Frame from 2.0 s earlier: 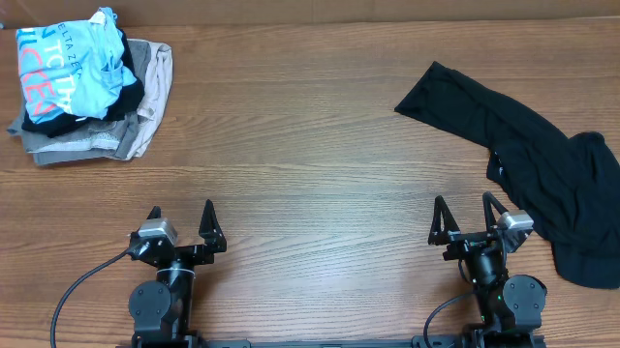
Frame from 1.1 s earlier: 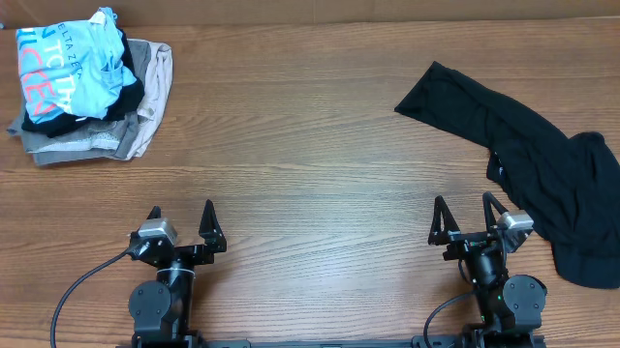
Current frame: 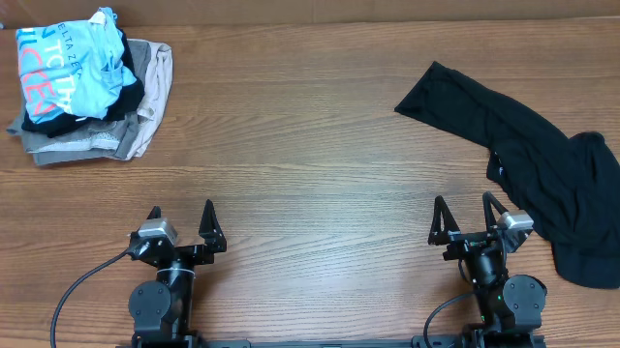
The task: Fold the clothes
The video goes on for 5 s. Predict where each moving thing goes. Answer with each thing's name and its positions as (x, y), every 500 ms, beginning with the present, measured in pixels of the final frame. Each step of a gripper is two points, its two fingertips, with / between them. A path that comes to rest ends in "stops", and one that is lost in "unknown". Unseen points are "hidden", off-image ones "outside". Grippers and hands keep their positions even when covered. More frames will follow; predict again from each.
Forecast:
robot's left gripper: (159, 208)/(207, 200) (160, 208)/(207, 200) (159, 208)/(207, 200) (155, 202)/(204, 196) (167, 202)/(217, 201) (159, 169)/(214, 172) (173, 124)/(224, 126) (202, 116)/(244, 117) (197, 114)/(240, 115) (191, 118)/(234, 118) (196, 117)/(220, 116)
robot's right gripper: (437, 200)/(484, 195) (437, 200)/(484, 195) (437, 200)/(484, 195) (442, 195)/(491, 188) (443, 194)/(493, 188) (459, 188)/(517, 179) (451, 136)/(507, 134) (414, 81)/(450, 78) (400, 97)/(427, 98) (407, 105)/(430, 109) (417, 108)/(417, 108)

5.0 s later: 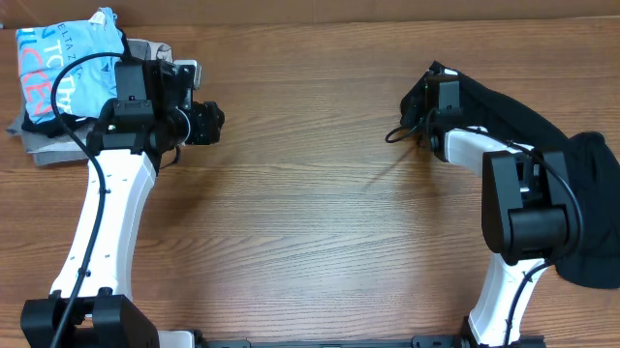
black T-shirt: (536, 166) (534, 163) (434, 172) (419, 174) (414, 175) stops
robot's left gripper: (196, 117)/(220, 116) (172, 89)/(187, 87) (122, 90)/(135, 86) (140, 107)/(161, 99) (189, 138)/(219, 134) (231, 174)/(248, 175) (256, 207)/(256, 207) (267, 222)/(281, 225) (256, 229)/(271, 233) (256, 225)/(272, 228) (271, 222)/(271, 222)
robot's right gripper: (417, 108)/(417, 108) (393, 98)/(393, 98) (278, 171)/(285, 168) (313, 154)/(350, 146) (388, 187)/(441, 190) (395, 205)/(445, 219) (388, 214)/(427, 227) (385, 219)/(427, 232) (382, 217)/(424, 230) (380, 219)/(423, 231) (379, 220)/(417, 229)

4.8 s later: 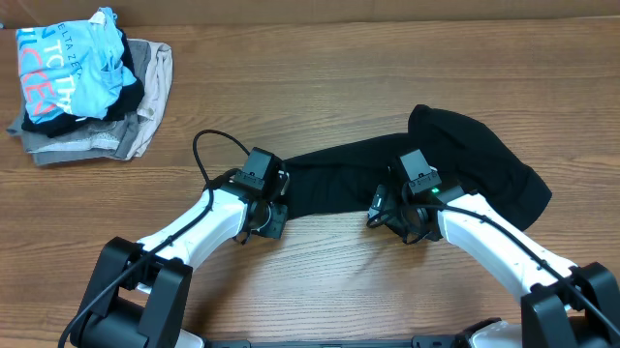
black T-shirt: (414, 175) (414, 175) (417, 167) (416, 139) (420, 116) (415, 117) (399, 127) (398, 123) (410, 118) (389, 87) (390, 66)
robot's left gripper: (269, 224)/(270, 224) (271, 220)/(272, 220) (256, 185)/(256, 185) (230, 112)/(230, 112) (206, 63)/(206, 63) (173, 72)/(173, 72) (185, 82)/(185, 82) (203, 62)/(203, 62) (186, 63)/(186, 63) (200, 11)/(200, 11) (201, 29)/(201, 29)
robot's right gripper: (377, 213)/(419, 225) (391, 227)/(414, 233) (410, 230)/(411, 231) (493, 144)/(494, 145) (615, 96)/(616, 97) outside (591, 105)/(592, 105) (556, 72)/(557, 72) (586, 87)/(587, 87) (565, 12)/(566, 12) (536, 30)/(538, 30)

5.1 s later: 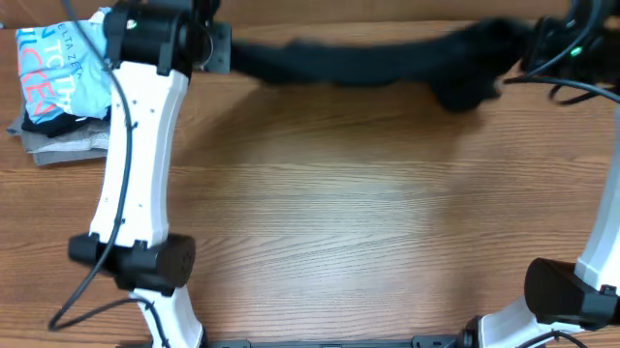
black T-shirt: (392, 64) (346, 133) (347, 135) (349, 136) (349, 136) (349, 136) (348, 136) (344, 134) (339, 131) stops
robot's left gripper: (201, 54)/(201, 54) (220, 130)/(229, 131) (235, 108)/(253, 109) (271, 117)/(291, 119) (271, 123)/(290, 124) (272, 125)/(283, 126) (277, 128)/(277, 128) (256, 95)/(257, 95) (243, 84)/(250, 84) (229, 85)/(249, 85) (240, 116)/(269, 115)
robot's right gripper: (514, 56)/(515, 56) (450, 158)/(451, 158) (447, 196)/(448, 196) (438, 218)/(439, 218) (438, 215)/(438, 215) (438, 215)/(438, 215) (438, 213)/(438, 214) (440, 199)/(440, 199) (462, 152)/(463, 152) (478, 143)/(479, 143) (479, 143)/(480, 143)

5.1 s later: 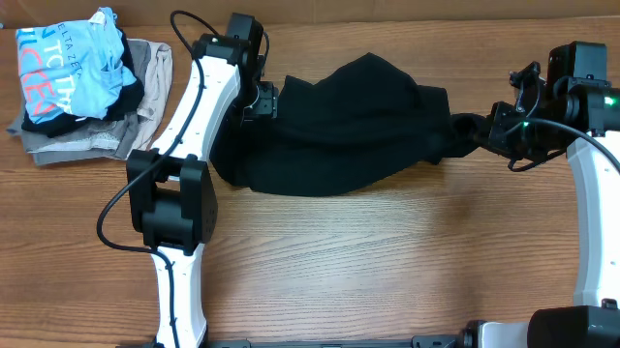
black T-shirt: (339, 130) (339, 130) (339, 130) (339, 129) (343, 116) (373, 87) (353, 93) (377, 113) (409, 124) (399, 97) (354, 152)
robot's left gripper: (241, 116)/(271, 115) (253, 117)/(269, 116) (252, 111)/(273, 109) (263, 115)/(263, 115) (244, 80)/(244, 80) (189, 18)/(189, 18) (117, 17)/(118, 16) (192, 49)/(196, 48) (221, 56)/(221, 56) (166, 1)/(166, 1) (123, 54)/(123, 54)
robot's right gripper: (479, 143)/(480, 143) (479, 143)/(480, 143) (479, 143)/(480, 143) (480, 143)/(481, 144) (484, 141)/(485, 141) (592, 86)/(593, 87) outside (589, 109)/(590, 110) (584, 109)/(585, 110) (601, 96)/(603, 96) (608, 148)/(609, 148)

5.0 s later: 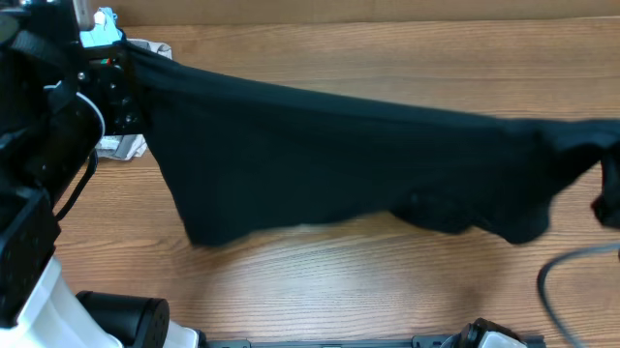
black T-shirt: (354, 152) (370, 150) (361, 42) (355, 35) (350, 61) (345, 87) (346, 103) (350, 117) (353, 131) (354, 137) (354, 137)
robot's left gripper: (123, 54)/(123, 54) (159, 47)/(160, 47) outside outside (193, 88)/(194, 88) (192, 117)/(192, 117) (191, 166)/(191, 166) (209, 209)/(209, 209) (203, 200)/(204, 200) (200, 213)/(201, 213) (203, 200)/(204, 199)
robot's right gripper: (608, 148)/(609, 148) (578, 120)/(580, 121) outside outside (480, 86)/(481, 86) (494, 123)/(495, 123) (485, 200)/(486, 201) (482, 223)/(483, 223) (483, 220)/(484, 221) (477, 229)/(478, 230) (480, 201)/(480, 201)

